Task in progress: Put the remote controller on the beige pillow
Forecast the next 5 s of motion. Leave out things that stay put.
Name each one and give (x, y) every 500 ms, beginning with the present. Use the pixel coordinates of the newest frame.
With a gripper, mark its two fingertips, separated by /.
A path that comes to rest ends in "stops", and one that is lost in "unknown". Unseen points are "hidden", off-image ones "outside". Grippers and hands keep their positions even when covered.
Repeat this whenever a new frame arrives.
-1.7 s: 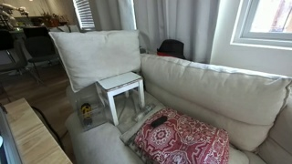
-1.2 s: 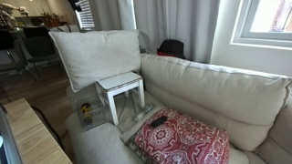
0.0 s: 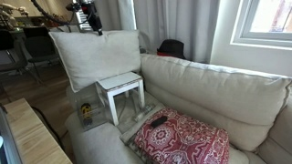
beige pillow: (98, 57) (97, 58) (96, 59) (97, 60) (98, 61) (100, 63) (103, 66) (104, 68) (106, 72) (112, 81) (112, 81)
gripper: (101, 35)/(97, 33) (101, 39)/(99, 39) (99, 42)/(98, 42) (101, 41)/(99, 42) (101, 43)/(96, 45) (104, 52)/(98, 53) (107, 61)/(101, 61) (109, 66)/(102, 64) (105, 65)/(98, 64) (98, 55)/(91, 55) (97, 49)/(89, 50)

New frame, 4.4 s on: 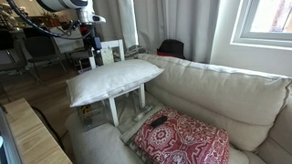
gripper: (99, 58)/(91, 57) (97, 49)/(89, 49) (98, 50)/(91, 50) (127, 67)/(117, 64) (143, 95)/(134, 88) (145, 103)/(136, 95) (147, 104)/(138, 97) (157, 117)/(145, 109) (160, 124)/(148, 116) (169, 126)/(157, 118) (167, 126)/(160, 121)

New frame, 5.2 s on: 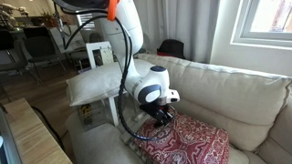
black remote controller: (162, 122) (159, 114) (155, 105) (151, 89) (146, 73) (130, 59) (121, 63) (118, 65) stops
gripper: (166, 125)/(161, 121) (163, 117)/(158, 115) (160, 109)/(154, 106) (161, 99)/(155, 98) (155, 76)/(149, 77) (133, 60)/(127, 62) (121, 64)/(115, 66) (119, 65)/(114, 66) (123, 60)/(111, 63) (130, 53)/(116, 52) (129, 37)/(113, 32)

